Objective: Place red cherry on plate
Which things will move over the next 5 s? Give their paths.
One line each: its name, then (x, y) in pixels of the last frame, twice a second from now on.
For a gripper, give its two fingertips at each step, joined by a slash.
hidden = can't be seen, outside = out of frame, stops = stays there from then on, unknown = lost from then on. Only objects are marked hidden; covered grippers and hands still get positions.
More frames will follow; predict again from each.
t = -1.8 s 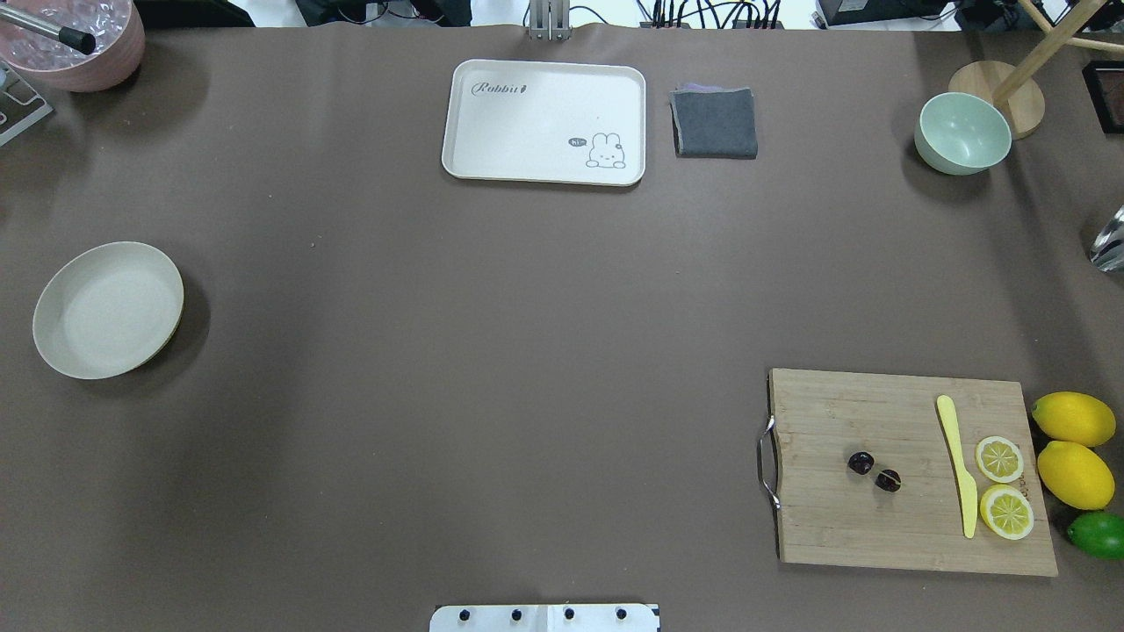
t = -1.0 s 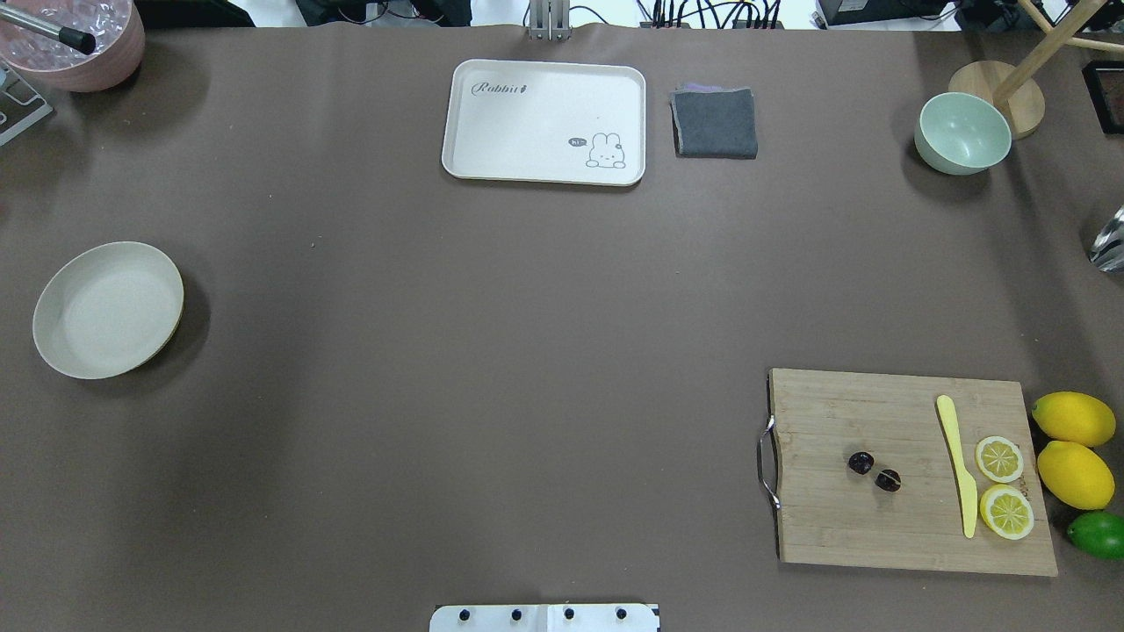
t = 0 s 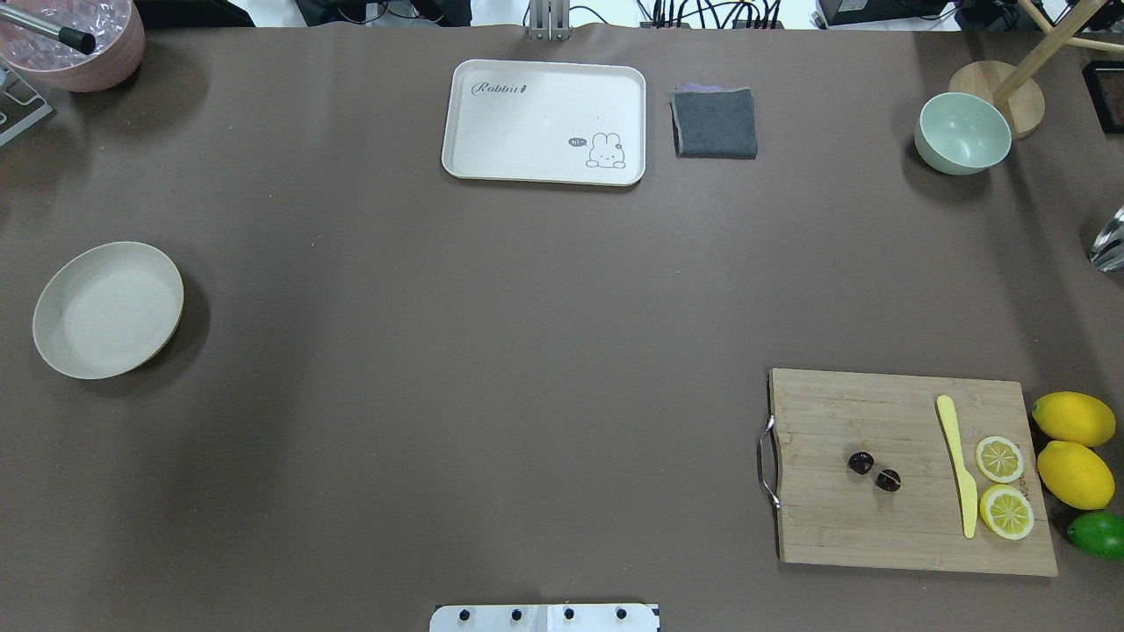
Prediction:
round cream plate: (109, 309) (109, 309) (109, 309) (109, 309) (109, 309) (109, 309) (109, 309) (109, 309) (109, 309) (114, 295) (129, 255)
robot's left gripper: outside outside outside outside outside outside/(46, 296) (15, 302)/(59, 311) (24, 309)/(62, 317) (44, 306)/(68, 311) (56, 297)/(77, 302) (60, 281)/(63, 281)

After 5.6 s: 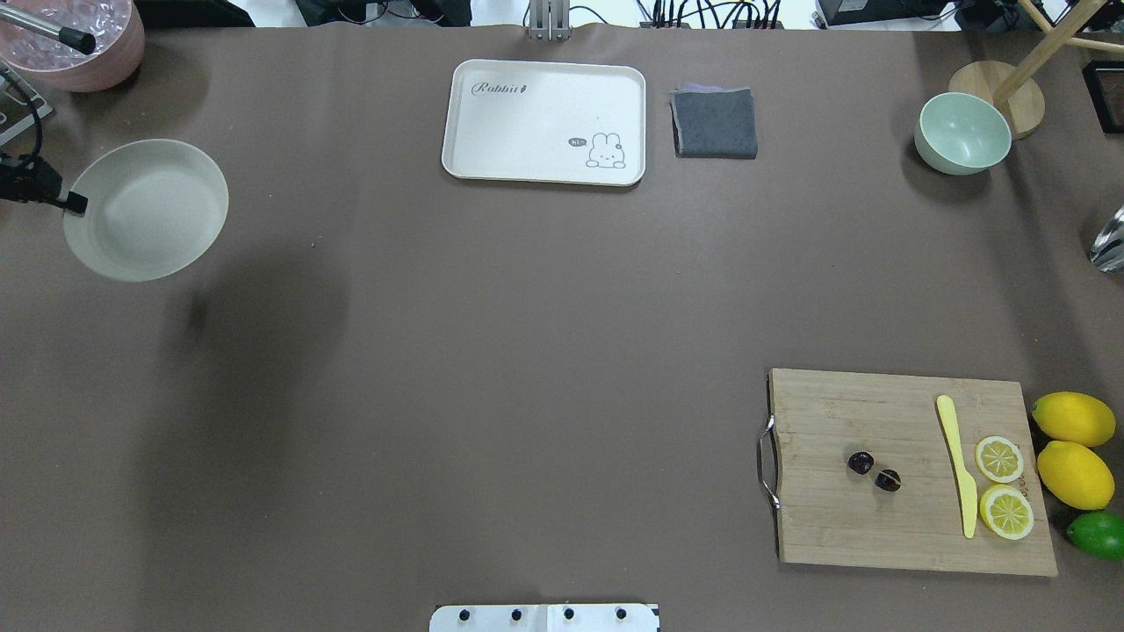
round cream plate: (146, 209) (328, 188) (424, 214) (536, 298) (560, 321) stops
robot's left gripper: (85, 209)/(88, 209) (259, 195)/(262, 194) (413, 262)/(416, 260) (472, 317)/(475, 316) (484, 329)/(495, 326) (438, 296)/(491, 283) (402, 249)/(459, 240) stops
robot's right gripper: outside outside (1106, 184)/outside (946, 244)/(1022, 252) (875, 300)/(949, 310) (845, 349)/(919, 357) (852, 418)/(923, 424) (839, 462)/(908, 465) (850, 477)/(902, 479) (862, 479)/(908, 481) (869, 481)/(908, 482)

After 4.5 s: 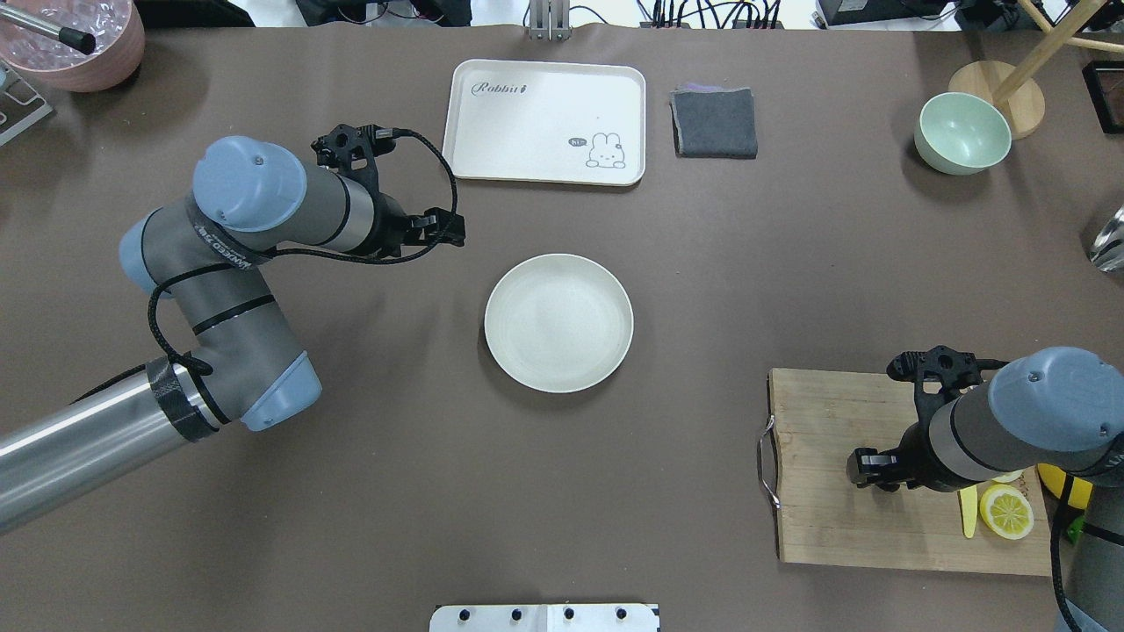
pair of dark red cherries: (875, 470) (875, 470) (874, 467) (795, 428) (715, 389) (630, 344) (572, 316) (549, 317) (544, 325) stops
robot's left gripper: (402, 249)/(459, 240) (403, 249)/(460, 240) (402, 249)/(459, 240) (349, 194)/(407, 183) (193, 121)/(253, 123) (47, 105)/(112, 116) outside outside outside outside outside
robot's right gripper: (861, 479)/(908, 480) (868, 481)/(910, 482) (886, 479)/(888, 479) (864, 458)/(866, 458) (753, 408)/(755, 409) (646, 353)/(648, 353) (576, 318)/(578, 318) (562, 318)/(564, 318) (552, 290)/(597, 294) (739, 232)/(812, 230) (1022, 222)/(1099, 214)

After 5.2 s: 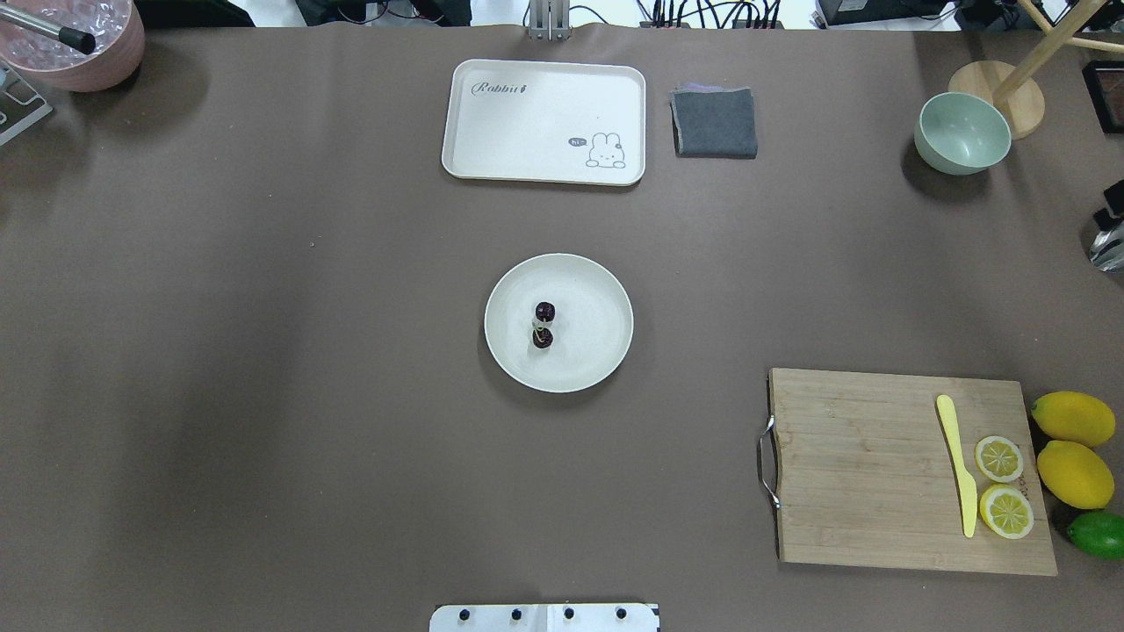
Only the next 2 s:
robot's right gripper: (1102, 226)/outside outside outside outside outside

